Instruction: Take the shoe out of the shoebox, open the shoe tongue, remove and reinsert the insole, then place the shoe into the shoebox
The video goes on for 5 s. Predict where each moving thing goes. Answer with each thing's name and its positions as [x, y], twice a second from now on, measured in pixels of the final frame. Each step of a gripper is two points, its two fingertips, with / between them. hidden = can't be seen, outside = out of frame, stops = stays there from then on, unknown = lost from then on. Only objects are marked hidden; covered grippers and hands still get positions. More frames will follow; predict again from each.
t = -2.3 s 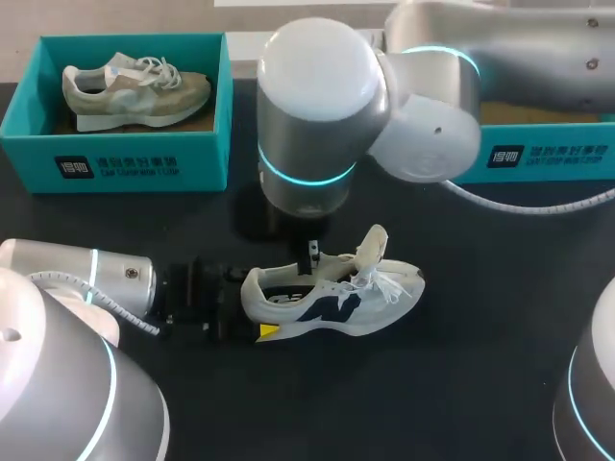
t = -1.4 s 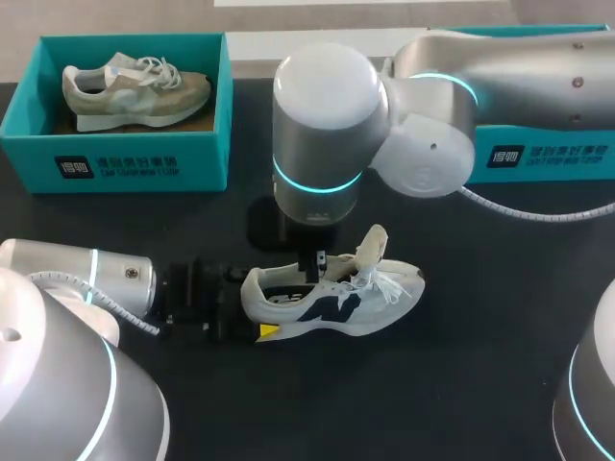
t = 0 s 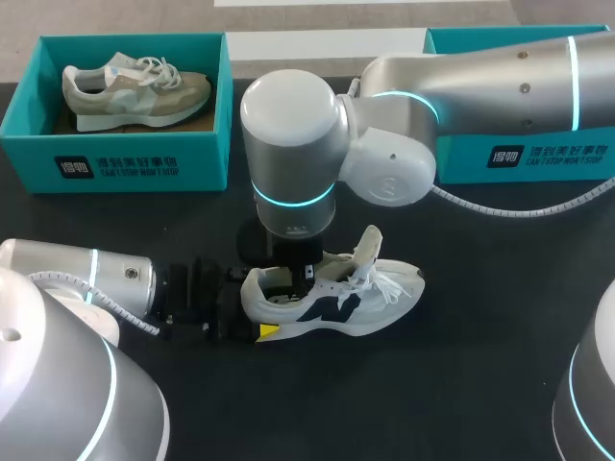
black and blue insole: [333, 302] [333, 302] [333, 302] [334, 300] [333, 290] [325, 283] [309, 279] [308, 279] [307, 279] [300, 271] [292, 263]
robot's right gripper: [302, 288]/[302, 288] [307, 295]/[306, 283] [304, 306]/[304, 297] [306, 300]/[307, 300] [322, 271]/[322, 271] [305, 264]/[305, 264] [288, 266]/[287, 261] [301, 276]/[294, 248] [288, 279]/[278, 256] [288, 287]/[280, 274] [273, 287]/[273, 286]

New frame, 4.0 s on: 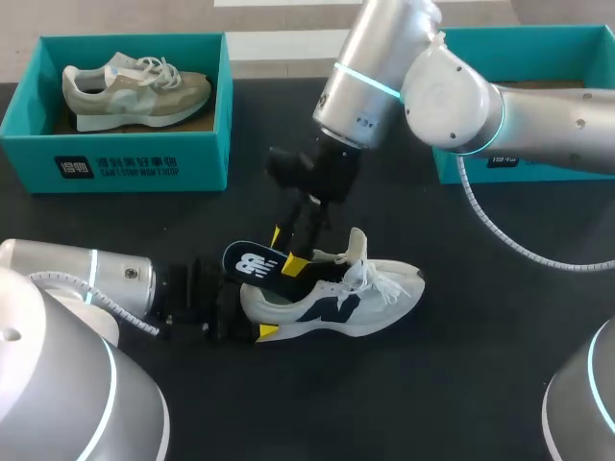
black and blue insole: [307, 279] [300, 271] [292, 263] [286, 253] [283, 237] [281, 221] [273, 185] [269, 142] [297, 118] [326, 94] [337, 100]
robot's right gripper: [288, 279]/[278, 256] [288, 287]/[280, 274] [273, 287]/[273, 286] [245, 231]/[244, 230] [249, 193]/[249, 192] [252, 197]/[252, 196] [252, 170]/[251, 170] [237, 126]/[237, 126] [243, 97]/[243, 97] [293, 60]/[292, 61] [307, 30]/[306, 30]

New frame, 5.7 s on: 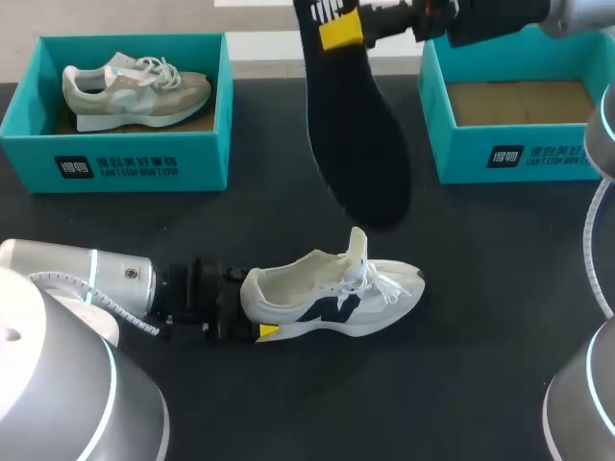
black and blue insole: [352, 109] [345, 138] [342, 150] stops
robot's left gripper: [273, 291]/[277, 330] [273, 291]/[277, 330] [273, 291]/[277, 330] [266, 282]/[271, 327] [261, 279]/[267, 324] [256, 265]/[262, 309] [254, 252]/[258, 294] [256, 256]/[263, 298] [262, 252]/[266, 297] [267, 248]/[273, 292] [295, 241]/[303, 279]
robot's right gripper: [320, 47]/[320, 48] [319, 77]/[319, 78] [314, 85]/[314, 86] stops

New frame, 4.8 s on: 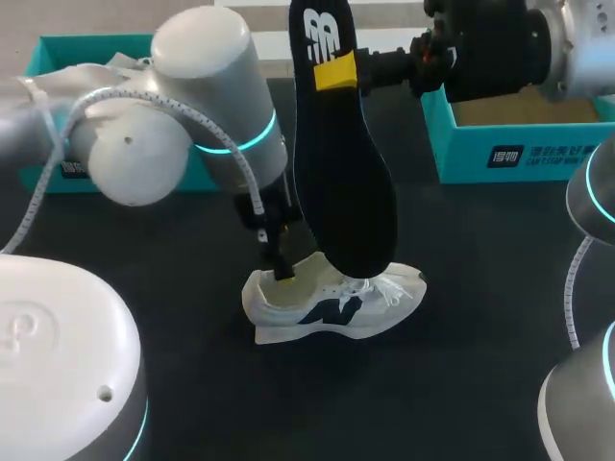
white sneaker with dark logo: [333, 299] [333, 299] [333, 299] [332, 289] [324, 283] [321, 281] [323, 277] [324, 272] stops
robot's left gripper: [281, 238]/[289, 281] [312, 257]/[316, 276] [320, 279]/[322, 288] [322, 274]/[322, 275] [320, 267]/[319, 268] [318, 269]/[316, 269] [331, 252]/[329, 252] [340, 251]/[338, 251] [342, 266]/[340, 265] [358, 264]/[335, 258] [369, 222]/[327, 222]

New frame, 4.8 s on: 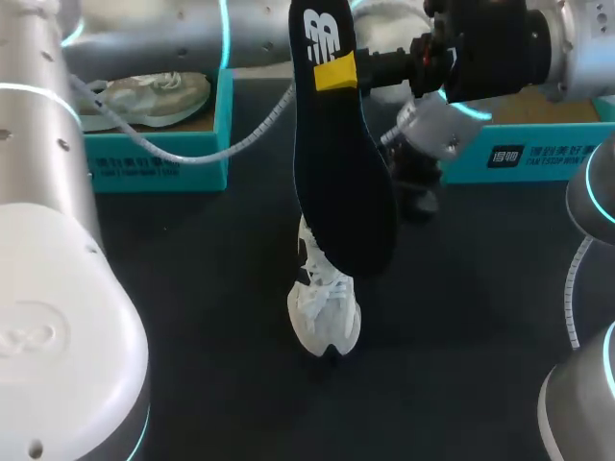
black and blue insole: [342, 151] [361, 135] [381, 119] [400, 104] [397, 92] [406, 97] [403, 85] [373, 89] [347, 89] [339, 83] [336, 75]
robot's left gripper: [371, 243]/[331, 239] [366, 184]/[321, 189] [340, 146]/[288, 151] [326, 125]/[271, 140] [323, 119]/[271, 142] [322, 87]/[275, 120] [315, 48]/[281, 96] [318, 36]/[303, 89] [332, 53]/[327, 100] [334, 77]/[333, 84] [330, 74]/[330, 77]
robot's right gripper: [315, 86]/[315, 87] [315, 86]/[315, 87] [369, 49]/[369, 51] [397, 40]/[397, 41] [392, 31]/[392, 32] [406, 40]/[406, 42] [393, 34]/[393, 36] [378, 40]/[378, 42] [345, 46]/[345, 47] [335, 46]/[335, 47] [343, 41]/[343, 60]

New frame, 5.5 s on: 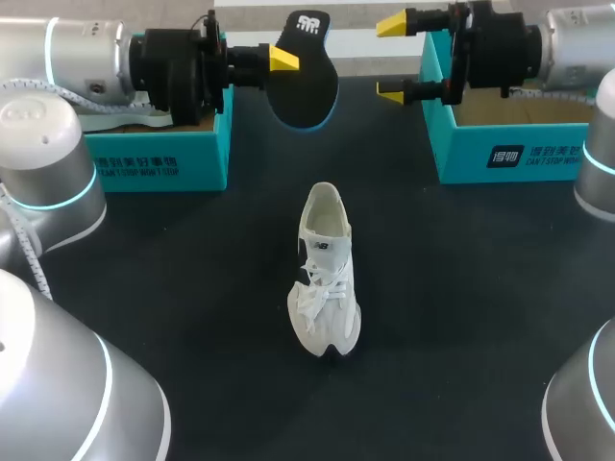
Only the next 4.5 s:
black and blue insole: [303, 73] [302, 76] [303, 77] [304, 87] [302, 90] [299, 85] [306, 80] [310, 84] [312, 91] [314, 94]
robot's left gripper: [297, 71]/[297, 74] [296, 73]/[296, 77] [298, 76]/[298, 80] [302, 85]/[302, 89] [293, 92]/[293, 96] [292, 87]/[292, 91] [302, 78]/[302, 80] [304, 72]/[304, 72] [305, 74]/[305, 72] [313, 91]/[313, 88]
robot's right gripper: [375, 39]/[376, 90] [401, 44]/[400, 95] [438, 46]/[435, 98] [437, 46]/[435, 98] [437, 46]/[435, 98] [437, 46]/[435, 98] [437, 46]/[435, 98] [437, 46]/[435, 98] [437, 46]/[435, 98] [413, 57]/[423, 103]

